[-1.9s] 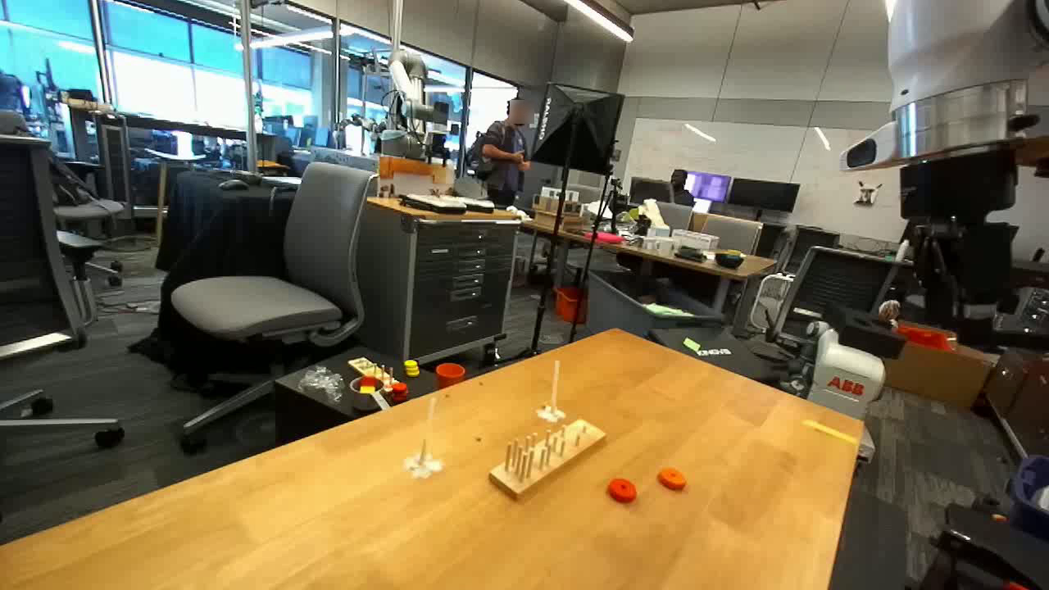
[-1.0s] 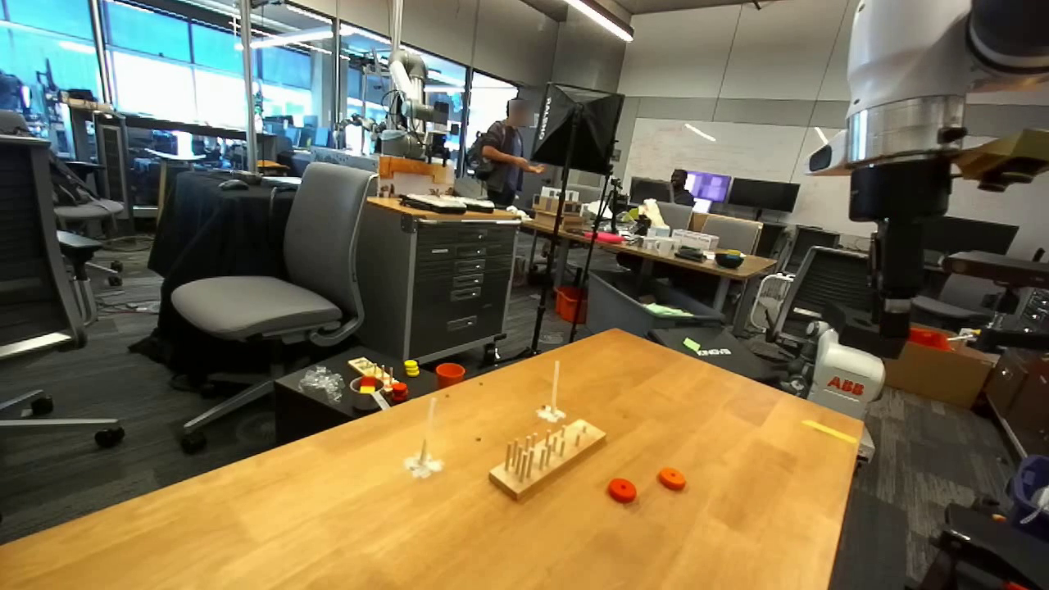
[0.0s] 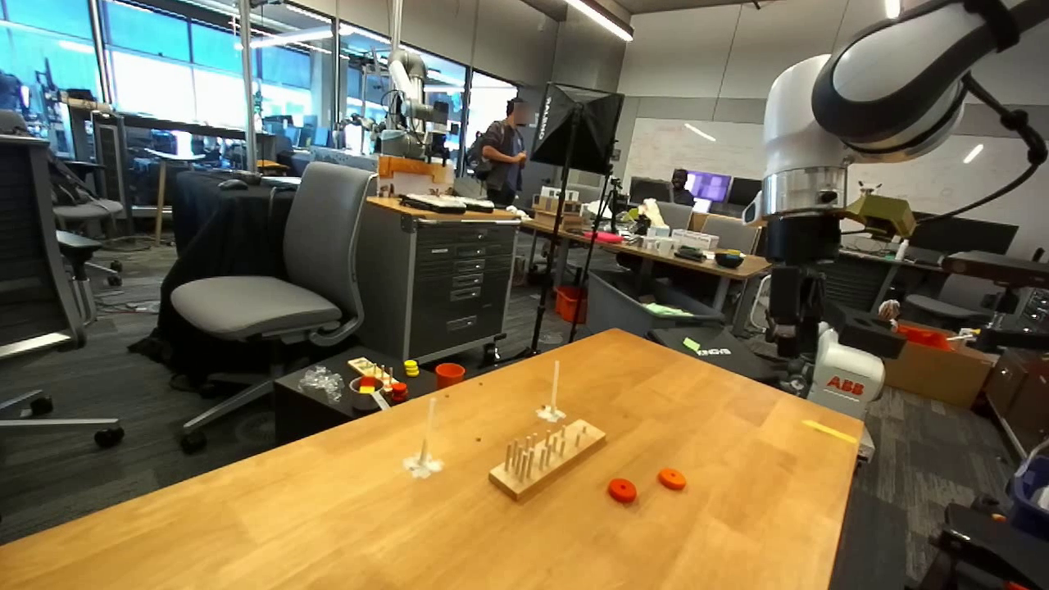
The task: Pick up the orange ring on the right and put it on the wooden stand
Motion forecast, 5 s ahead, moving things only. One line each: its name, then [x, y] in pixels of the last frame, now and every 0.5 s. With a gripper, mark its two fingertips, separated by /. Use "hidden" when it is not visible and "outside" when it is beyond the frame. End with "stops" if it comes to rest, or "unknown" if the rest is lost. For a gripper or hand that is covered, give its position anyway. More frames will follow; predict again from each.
gripper: [807, 352]/[790, 358] [758, 384]/[723, 391] [726, 412]/[683, 420] [725, 443]/[682, 455] [714, 452]/[672, 467] [707, 460]/[666, 477] [699, 462]/[661, 480] [697, 470]/[661, 490] [694, 474]/[659, 495] [684, 478]/[659, 495] [676, 482]/[661, 492]

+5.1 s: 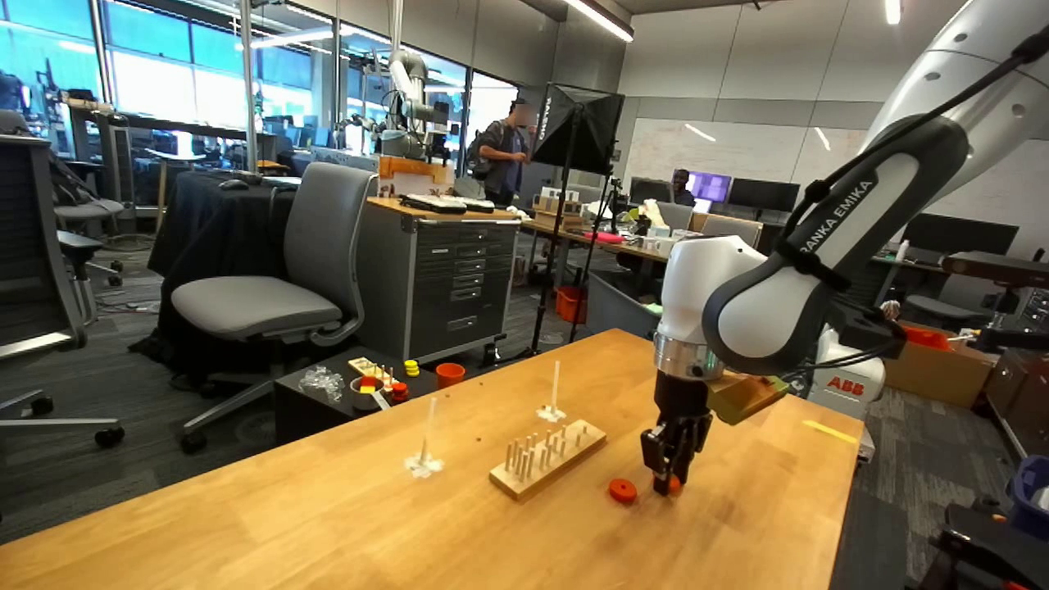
orange ring: [669, 483] [663, 458] [644, 440] [621, 424] [600, 411] [590, 417] [582, 423] stops
gripper: [676, 482]/[661, 492] [675, 460]/[659, 469] [654, 431]/[636, 438] [631, 412]/[612, 418] [612, 411]/[591, 417] [603, 419]/[582, 425] [595, 423]/[573, 429] stops

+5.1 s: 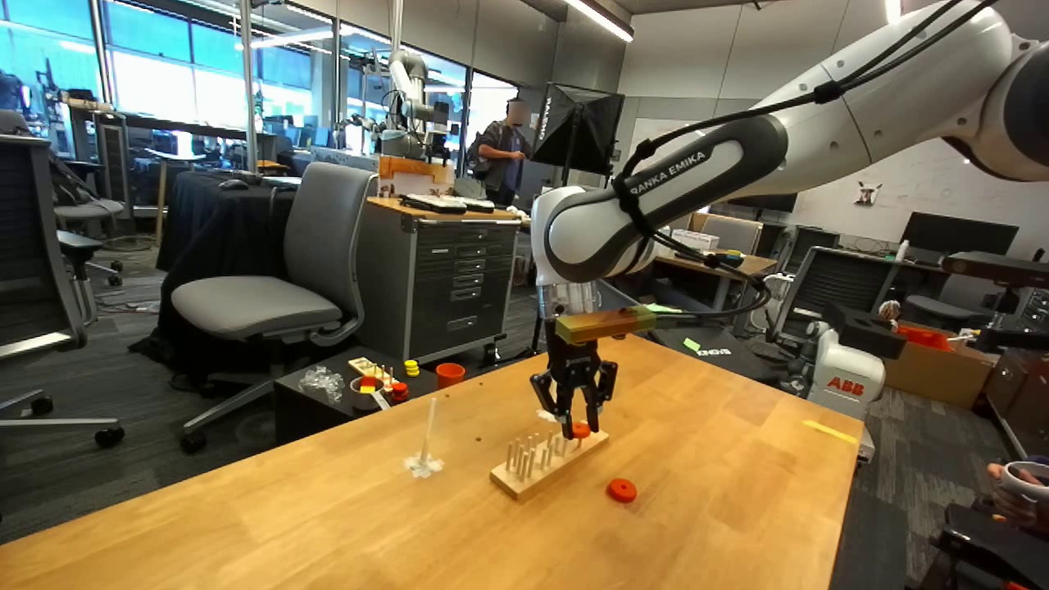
orange ring: [580, 429] [580, 432] [579, 431] [580, 433] [581, 434] [590, 437] [600, 437] stops
gripper: [593, 431]/[571, 437] [593, 433]/[571, 440] [592, 432]/[570, 439] [594, 433]/[572, 440] [594, 434]/[573, 440] [603, 438]/[581, 445] [613, 437]/[592, 446] stops

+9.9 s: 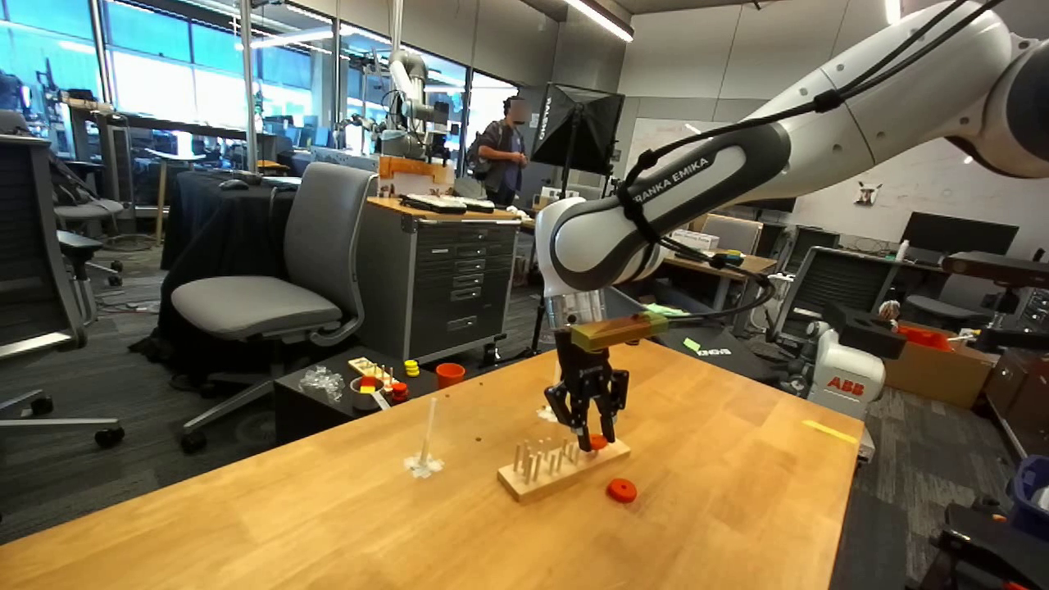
orange ring: [597, 442] [600, 444] [600, 444] [595, 442] [590, 441] [606, 446] [629, 453] [638, 448] [622, 453] [621, 461] [628, 464]
wooden stand with pegs: [564, 465] [567, 467] [567, 467] [563, 465] [559, 462] [573, 466] [588, 472] [588, 472] [587, 473] [592, 474] [601, 476]
gripper: [609, 442]/[588, 450] [612, 443]/[592, 451] [612, 443]/[591, 451] [602, 442]/[581, 448] [601, 441]/[580, 448] [616, 447]/[595, 454] [638, 453]/[620, 461] [646, 449]/[630, 457] [626, 455]/[609, 463] [627, 463]/[610, 471] [629, 464]/[612, 472]

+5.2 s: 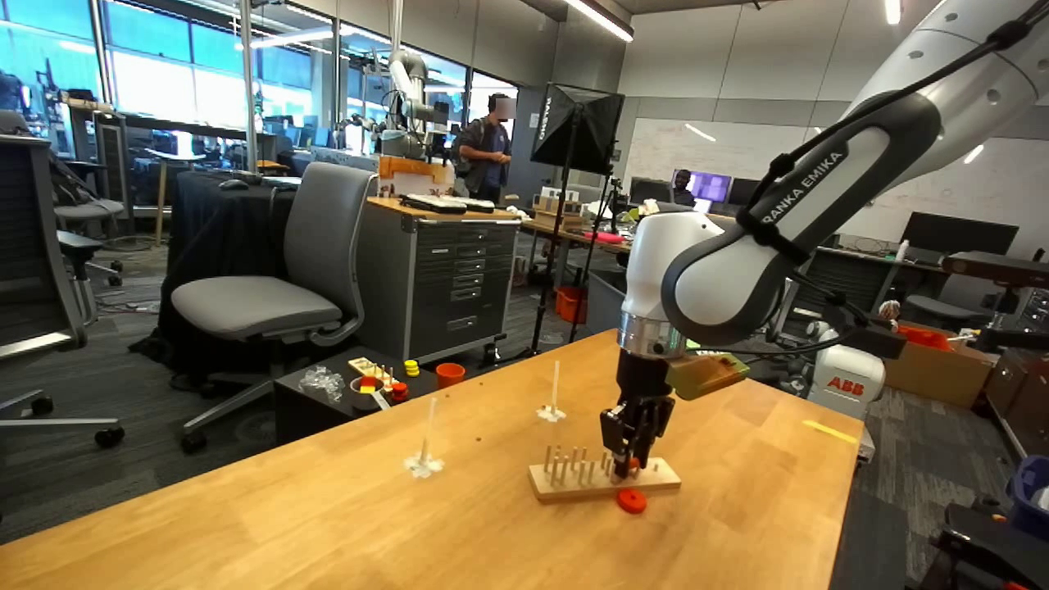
orange ring: [631, 465] [652, 461] [673, 456] [690, 453] [692, 456] [694, 462] [692, 466] [683, 465] [673, 467] [668, 470] [665, 474]
wooden stand with pegs: [605, 477] [613, 479] [621, 482] [628, 483] stops
gripper: [637, 466]/[620, 475] [660, 473]/[644, 482] [683, 469]/[669, 479] [695, 455]/[682, 464] [697, 458]/[684, 468] [699, 465]/[686, 474] [699, 469]/[686, 479] [687, 469]/[674, 479] [676, 471]/[662, 480] [672, 475]/[658, 484] [670, 476]/[656, 486]

